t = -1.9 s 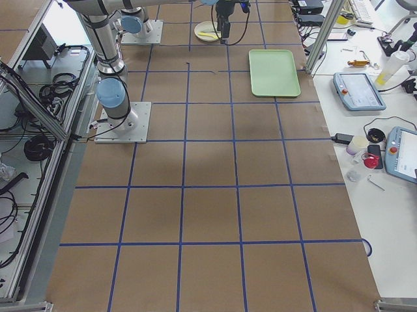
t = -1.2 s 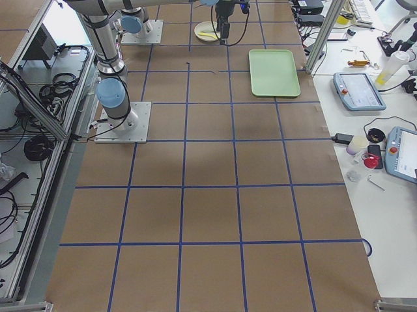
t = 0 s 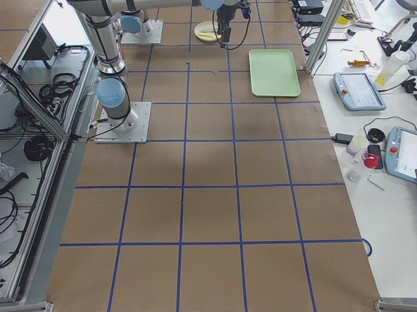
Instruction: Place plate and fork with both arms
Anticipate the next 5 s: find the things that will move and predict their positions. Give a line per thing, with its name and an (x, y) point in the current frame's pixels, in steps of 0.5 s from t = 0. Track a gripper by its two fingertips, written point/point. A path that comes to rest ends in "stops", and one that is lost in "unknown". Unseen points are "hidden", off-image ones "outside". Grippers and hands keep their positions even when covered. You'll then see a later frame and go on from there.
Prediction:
cream round plate: (208, 31) (208, 31) (208, 31) (208, 31) (208, 31) (208, 31) (208, 31) (207, 31) (209, 30) (213, 28) (224, 27)
yellow plastic fork: (208, 34) (208, 34) (208, 34) (208, 34) (208, 34) (208, 34) (208, 34) (208, 34) (209, 33) (214, 32) (224, 31)
robot's left gripper: outside outside outside/(220, 2) outside outside/(211, 4) (206, 11)/(209, 17) (204, 20)/(206, 26) (204, 23)/(205, 26) (205, 23)/(205, 24) (210, 18)/(210, 19) (214, 15)/(214, 15)

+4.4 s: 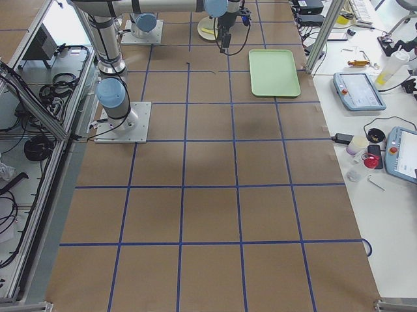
cream round plate: (211, 29) (222, 27) (233, 26) (244, 24) (259, 34) (271, 48) (275, 60) (274, 66) stops
yellow plastic fork: (212, 32) (222, 31) (233, 30) (244, 29) (260, 40) (271, 55) (275, 66) (274, 72) stops
robot's left gripper: (209, 19)/(209, 20) (214, 15)/(214, 15) (219, 16)/(219, 16) (231, 19)/(231, 19) (248, 29)/(249, 29) (260, 43)/(261, 43) (263, 54)/(263, 54) (262, 60)/(262, 60) (260, 56)/(266, 58) (252, 32)/(258, 39) (238, 14)/(241, 22)
robot's right gripper: (219, 41)/(222, 53) (219, 41)/(222, 53) (219, 41)/(222, 53) (219, 41)/(222, 53) (219, 41)/(223, 52) (220, 40)/(223, 52) (220, 40)/(223, 52) (220, 40)/(223, 52) (221, 41)/(224, 52) (236, 46)/(240, 57) (254, 53)/(257, 64)

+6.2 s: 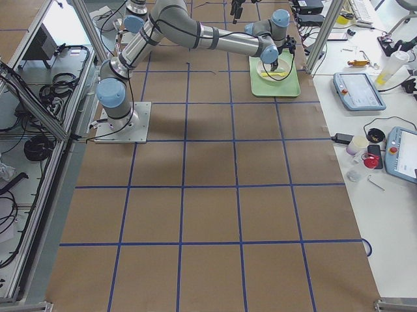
yellow plastic fork: (274, 74) (274, 74) (274, 74) (274, 74) (274, 74) (273, 73) (273, 72) (275, 74) (276, 76) (275, 82) (273, 86)
robot's right gripper: (271, 64)/(272, 71) (272, 68)/(272, 74) (271, 70)/(271, 77) (270, 71)/(271, 78) (270, 73)/(271, 79) (270, 73)/(271, 79) (270, 75)/(270, 76) (273, 66)/(274, 68) (275, 74)/(275, 75) (271, 82)/(271, 83) (267, 86)/(267, 87)

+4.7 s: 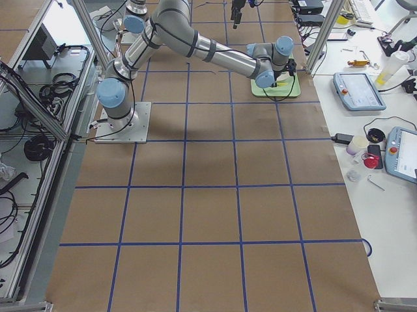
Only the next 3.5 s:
robot's left gripper: (231, 21)/(234, 29) (231, 21)/(234, 29) (231, 21)/(234, 29) (228, 9)/(230, 18) outside outside outside/(230, 1) outside/(228, 3)
robot's right gripper: (269, 84)/(269, 85) (267, 86)/(267, 87) (267, 79)/(268, 90) (260, 70)/(263, 83) (245, 54)/(248, 66) (234, 44)/(238, 56) (229, 38)/(232, 50) (227, 37)/(230, 50)

